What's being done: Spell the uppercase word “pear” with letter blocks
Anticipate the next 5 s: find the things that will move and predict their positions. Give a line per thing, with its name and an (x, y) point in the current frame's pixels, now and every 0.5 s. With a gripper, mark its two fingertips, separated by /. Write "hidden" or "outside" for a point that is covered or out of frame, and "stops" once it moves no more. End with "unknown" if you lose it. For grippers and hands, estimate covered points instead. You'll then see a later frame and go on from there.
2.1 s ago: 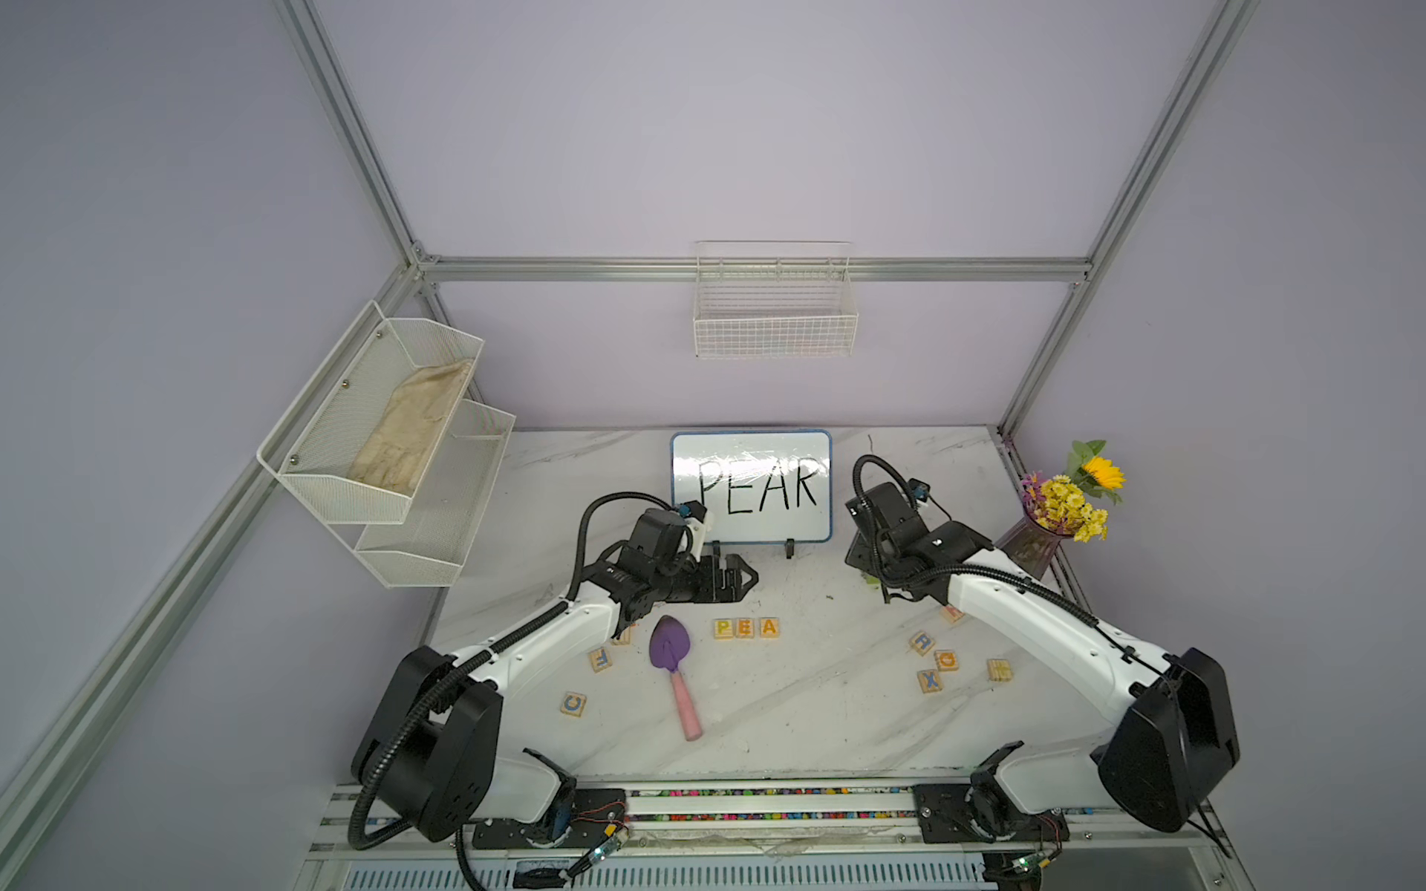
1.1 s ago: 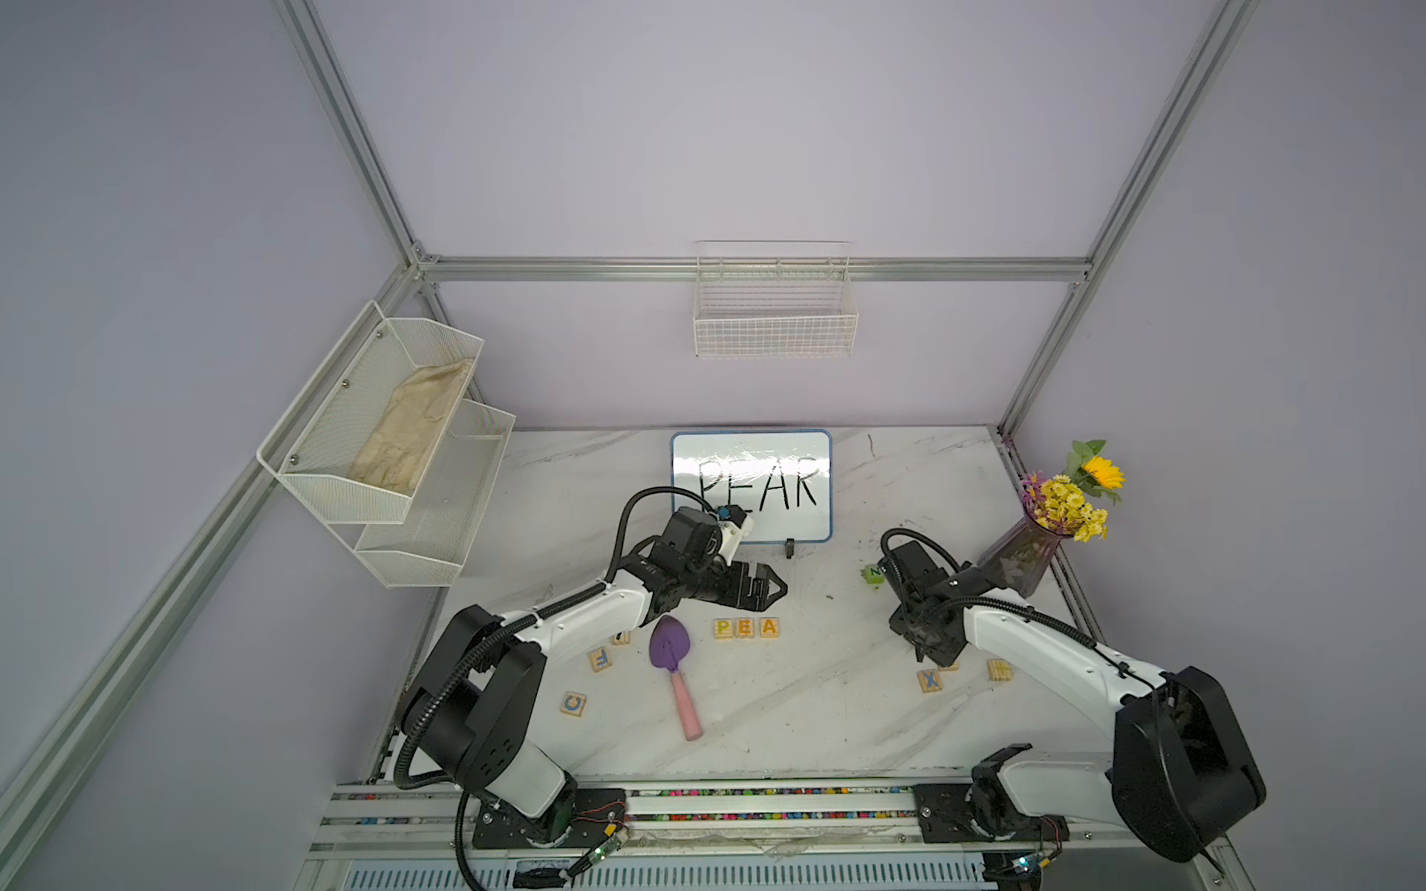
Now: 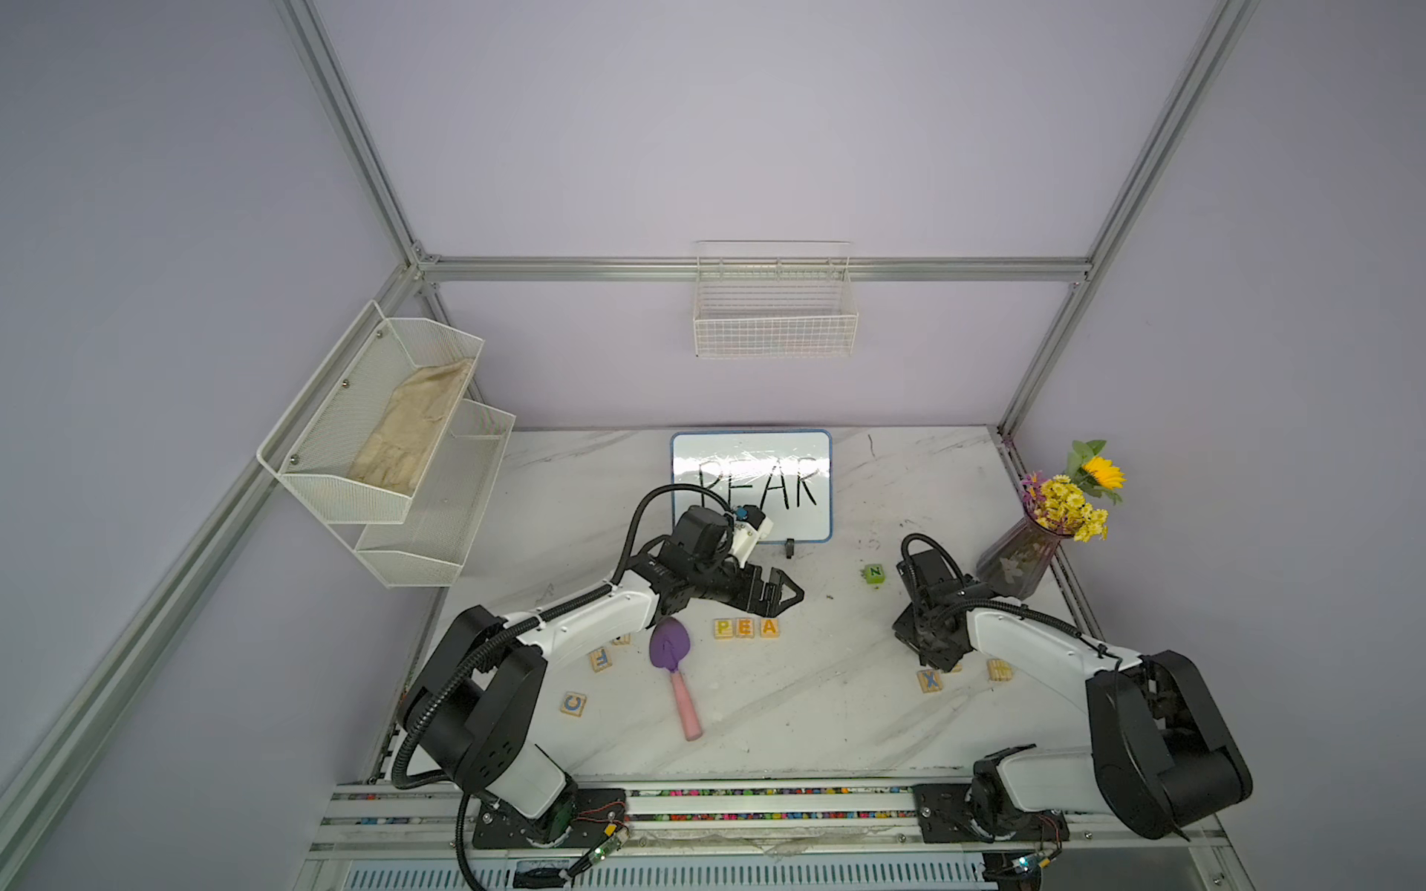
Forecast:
robot's left gripper: (764, 584)/(803, 596) (757, 583)/(798, 594) (715, 557)/(763, 561) (690, 566)/(741, 567) stops
robot's right gripper: (912, 635)/(928, 649) (904, 607)/(919, 617) (820, 604)/(837, 606) (793, 618)/(809, 617) (784, 627)/(799, 627) stops

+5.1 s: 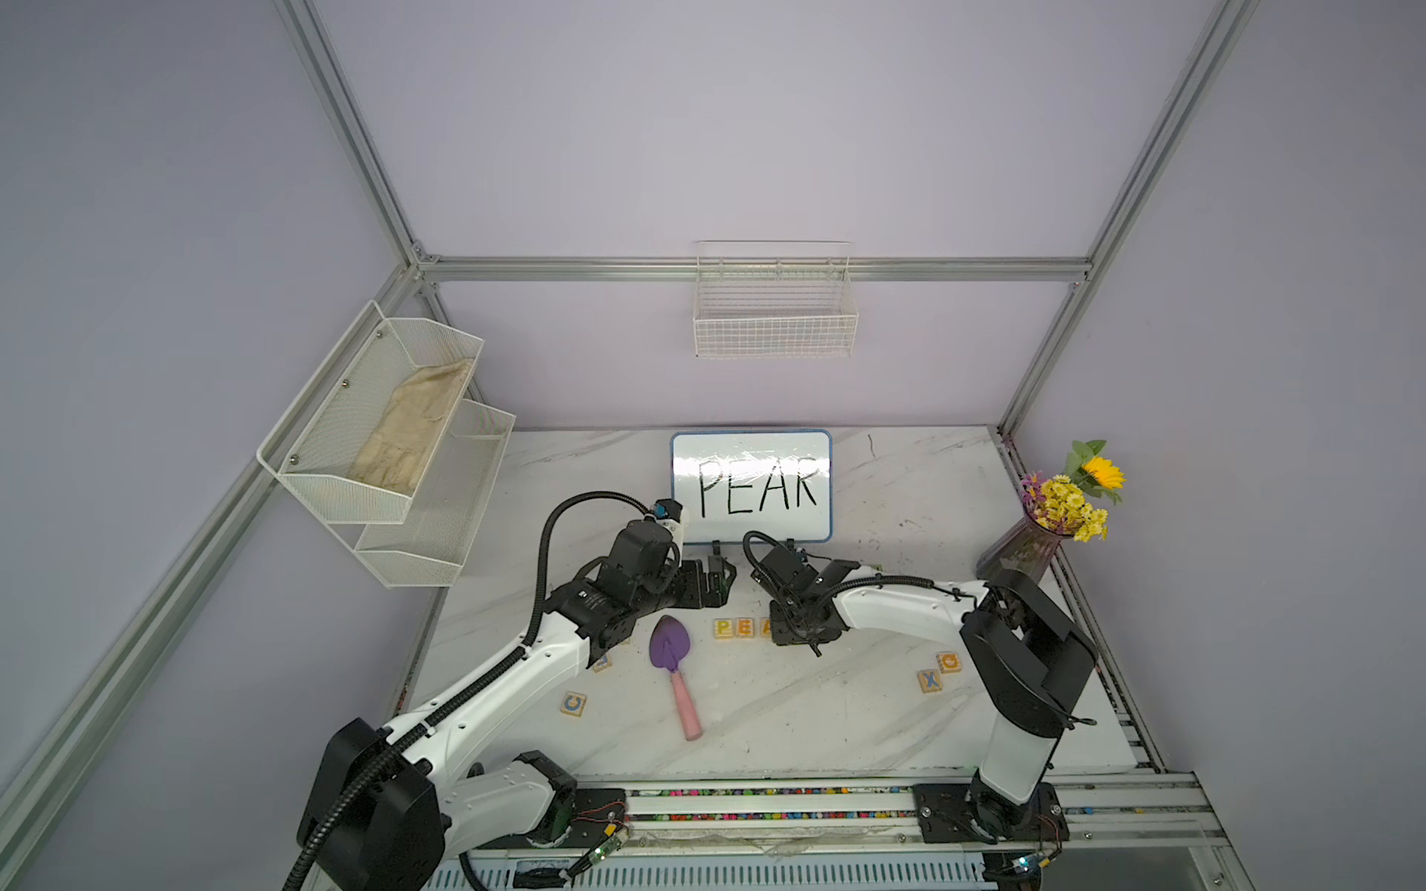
robot's left gripper: (683, 571)/(734, 571) (683, 571)/(734, 571) (682, 569)/(734, 570) (655, 526)/(712, 531) (535, 517)/(599, 507) (528, 557)/(586, 548) (536, 550)/(593, 543) (545, 555)/(601, 552) stops
robot's right gripper: (782, 630)/(804, 629) (781, 628)/(804, 627) (771, 589)/(815, 587) (835, 496)/(891, 491) (924, 524)/(983, 527) (921, 568)/(975, 571) (912, 559)/(963, 561) (895, 559)/(943, 559) stops

